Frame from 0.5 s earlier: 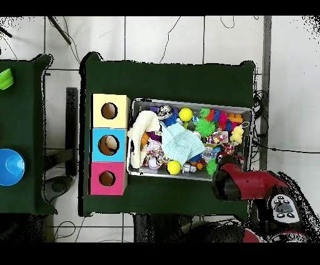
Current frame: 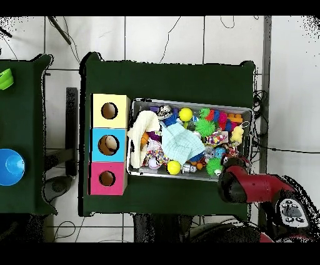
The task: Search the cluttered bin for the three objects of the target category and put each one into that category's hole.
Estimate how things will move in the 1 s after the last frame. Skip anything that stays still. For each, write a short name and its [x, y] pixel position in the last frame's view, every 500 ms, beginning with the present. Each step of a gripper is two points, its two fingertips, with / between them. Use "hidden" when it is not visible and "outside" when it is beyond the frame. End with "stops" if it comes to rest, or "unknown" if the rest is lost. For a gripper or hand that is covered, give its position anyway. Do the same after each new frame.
gripper: [232, 151]/[241, 153] [233, 151]/[243, 153] [227, 141]/[237, 143]

